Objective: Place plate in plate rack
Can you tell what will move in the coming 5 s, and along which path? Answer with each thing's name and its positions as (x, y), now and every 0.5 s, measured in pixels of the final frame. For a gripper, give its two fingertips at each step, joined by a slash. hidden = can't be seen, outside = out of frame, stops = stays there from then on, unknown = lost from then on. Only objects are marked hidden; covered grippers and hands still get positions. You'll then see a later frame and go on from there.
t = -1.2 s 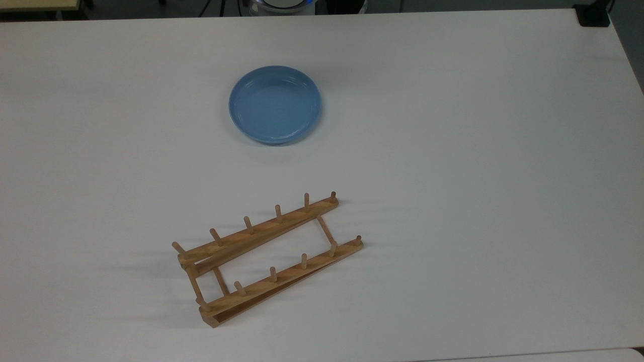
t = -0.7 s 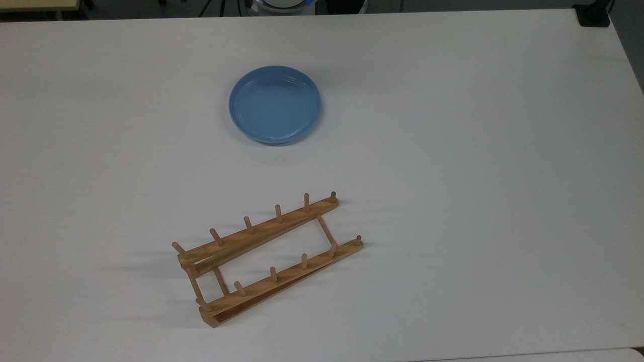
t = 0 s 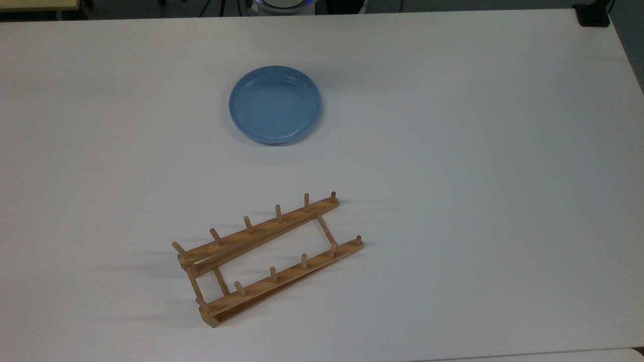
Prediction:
blue plate: (275, 105) (275, 105) (275, 105) (275, 105) (280, 104) (291, 120) (281, 118) (258, 120) (233, 151) (207, 194) (224, 224)
gripper: outside/(247, 5) (174, 8)/outside (176, 70)/(220, 60) (196, 114)/(237, 104) (232, 126)/(259, 122) (248, 127)/(254, 127) (236, 120)/(239, 119) (206, 108)/(209, 107) (150, 115)/(153, 116) (155, 139)/(158, 141) (185, 169)/(188, 172)

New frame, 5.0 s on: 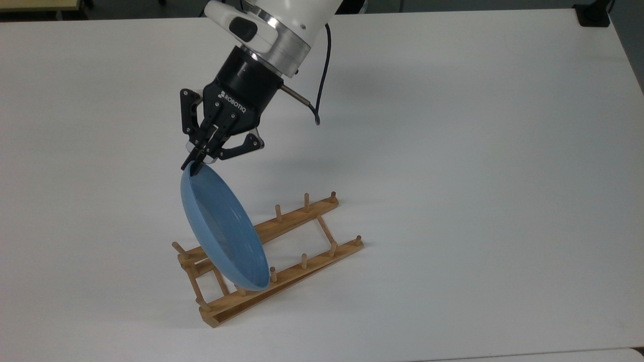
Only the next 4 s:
blue plate: (225, 226) (230, 238) (236, 246) stops
gripper: (186, 171)/(189, 173) (190, 192)/(193, 194) (188, 191)/(207, 206) (167, 161)/(213, 200) (193, 110)/(225, 150) (252, 58)/(274, 98) (256, 20)/(289, 53) (225, 26)/(279, 39) (192, 9)/(249, 13)

